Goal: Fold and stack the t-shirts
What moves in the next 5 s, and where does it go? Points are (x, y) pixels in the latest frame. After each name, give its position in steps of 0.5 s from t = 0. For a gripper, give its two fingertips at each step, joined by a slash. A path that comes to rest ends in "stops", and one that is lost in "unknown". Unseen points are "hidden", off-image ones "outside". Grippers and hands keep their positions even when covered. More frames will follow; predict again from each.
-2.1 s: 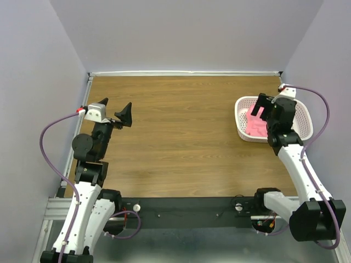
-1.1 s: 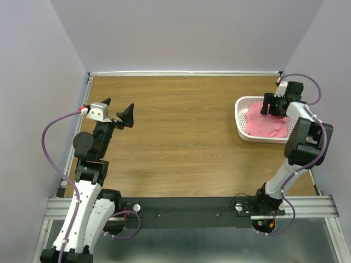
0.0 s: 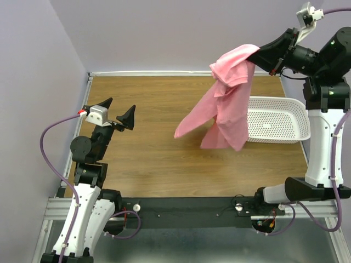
pink t-shirt: (226, 102) (216, 109) (208, 120) (201, 140) stops
white perforated basket: (273, 119) (273, 119) (273, 119) (273, 119) (273, 119) (271, 116) (260, 111) (264, 109) (264, 109) (264, 108) (267, 104)
robot's right gripper: (245, 54)/(245, 54) (223, 69)/(223, 69) (217, 80)/(223, 71) (229, 105)/(245, 103) (232, 114)/(239, 114) (234, 116)/(236, 115) (247, 137)/(248, 134) (247, 128)/(259, 115) (236, 101)/(252, 104) (236, 107)/(252, 109) (241, 107)/(245, 107)

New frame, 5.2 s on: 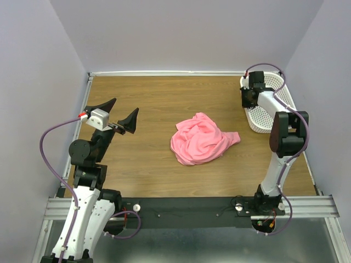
pink t-shirt: (201, 140) (201, 140) (201, 140) (201, 140) (201, 140) (201, 140) (199, 137) (195, 133) (191, 133) (189, 126) (169, 77)
white perforated basket: (268, 102) (272, 98) (277, 95) stops
robot's left gripper: (117, 98)/(138, 107) (117, 98)/(138, 107) (118, 98)/(139, 107) (133, 101)/(149, 109) (168, 133)/(182, 136) (171, 140)/(174, 140) (170, 118)/(170, 118) (164, 104)/(164, 104) (162, 102)/(162, 102) (151, 91)/(151, 91) (99, 49)/(99, 49)
robot's right gripper: (243, 107)/(245, 107) (248, 100)/(248, 99) (254, 96)/(255, 96) (246, 83)/(261, 80) (218, 119)/(225, 109) (219, 125)/(227, 116) (219, 127)/(227, 119) (210, 140)/(216, 133) (208, 143)/(209, 141) (210, 117)/(210, 117) (244, 51)/(244, 51)

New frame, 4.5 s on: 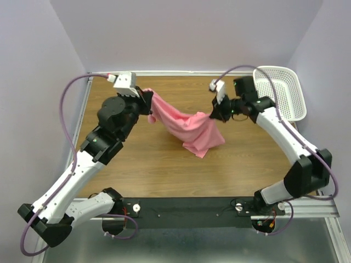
pink t-shirt: (189, 126) (169, 77) (193, 114) (214, 134) (184, 132) (177, 131) (177, 131) (177, 131) (177, 131) (177, 132) (178, 148)
robot's left gripper: (151, 91)/(151, 91) (99, 49)/(99, 49) (125, 73)/(125, 73) (155, 112)/(155, 112) (140, 147)/(148, 140) (141, 135)/(153, 130) (172, 99)/(181, 101) (175, 112)/(178, 112) (167, 110)/(167, 110) (154, 108)/(154, 108) (115, 116)/(115, 116)
robot's right gripper: (210, 117)/(210, 117) (244, 51)/(244, 51) (249, 67)/(249, 67) (246, 74)/(246, 74) (158, 101)/(167, 92) (199, 125)/(206, 109) (217, 137)/(225, 130) (218, 134)/(227, 128) (222, 135)/(231, 131) (223, 139)/(225, 139) (218, 148)/(218, 148)

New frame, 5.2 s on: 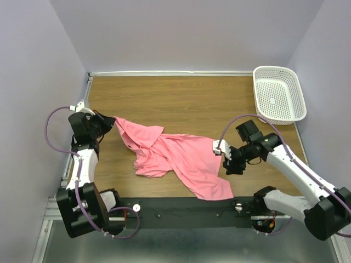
pink t-shirt: (179, 159) (179, 158) (179, 158) (179, 148) (177, 119) (178, 111) (179, 111) (179, 111) (180, 112) (180, 114) (186, 123)
robot's left gripper: (114, 118)/(114, 118) (113, 115)/(113, 115) (115, 114)/(115, 114) (115, 114)/(115, 114) (118, 87)/(118, 87) (115, 84)/(123, 77) (143, 115)/(153, 111) (151, 145)/(161, 139) (161, 146)/(165, 144) (160, 142)/(160, 142) (136, 138)/(136, 138)
robot's right gripper: (226, 173)/(225, 164) (204, 137)/(208, 131) (214, 141)/(218, 136) (219, 136)/(219, 136) (229, 96)/(229, 96) (228, 85)/(236, 83) (223, 130)/(226, 123) (226, 142)/(230, 134) (225, 137)/(230, 129) (228, 132)/(228, 132) (244, 152)/(244, 152)

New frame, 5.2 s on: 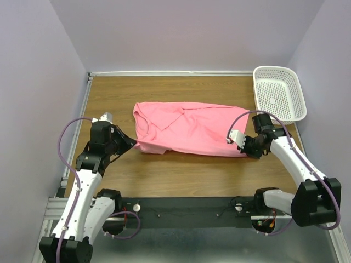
pink t-shirt: (190, 128) (190, 138) stops
robot's left gripper: (136, 142)/(136, 142) (131, 132)/(141, 131) (150, 131)/(154, 130) (157, 129)/(160, 127) (159, 129)/(162, 127) (159, 129)/(163, 127) (159, 129)/(163, 128) (159, 129)/(163, 128) (161, 129)/(161, 129) (158, 123)/(158, 123) (138, 113)/(138, 113)
robot's right gripper: (248, 155)/(248, 155) (241, 148)/(243, 140) (221, 133)/(224, 129) (220, 133)/(224, 129) (220, 133)/(223, 129) (220, 133)/(223, 129) (220, 133)/(224, 129) (220, 133)/(224, 129) (221, 133)/(224, 129) (227, 128)/(232, 124) (230, 113)/(236, 109)

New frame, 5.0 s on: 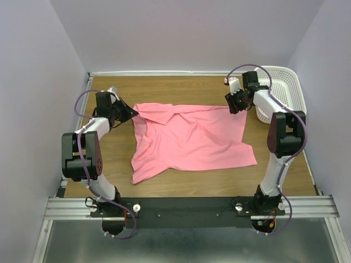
pink t-shirt: (189, 140) (188, 140) (188, 140) (188, 140) (187, 137) (185, 129) (185, 128) (187, 123) (190, 107) (191, 97) (186, 127)
robot's left gripper: (137, 112)/(137, 112) (130, 110)/(130, 110) (130, 111)/(130, 111) (130, 111)/(130, 111) (130, 104)/(130, 104) (134, 74)/(134, 74) (139, 73)/(139, 73) (133, 74)/(133, 74) (125, 57)/(125, 57) (71, 64)/(71, 64) (83, 48)/(83, 48)
robot's right gripper: (230, 112)/(236, 108) (236, 110)/(240, 107) (237, 109)/(241, 106) (239, 108)/(241, 107) (237, 106)/(237, 106) (235, 95)/(235, 95) (237, 91)/(237, 91) (235, 89)/(235, 89) (253, 54)/(253, 54) (335, 23)/(335, 23) (287, 49)/(287, 49)

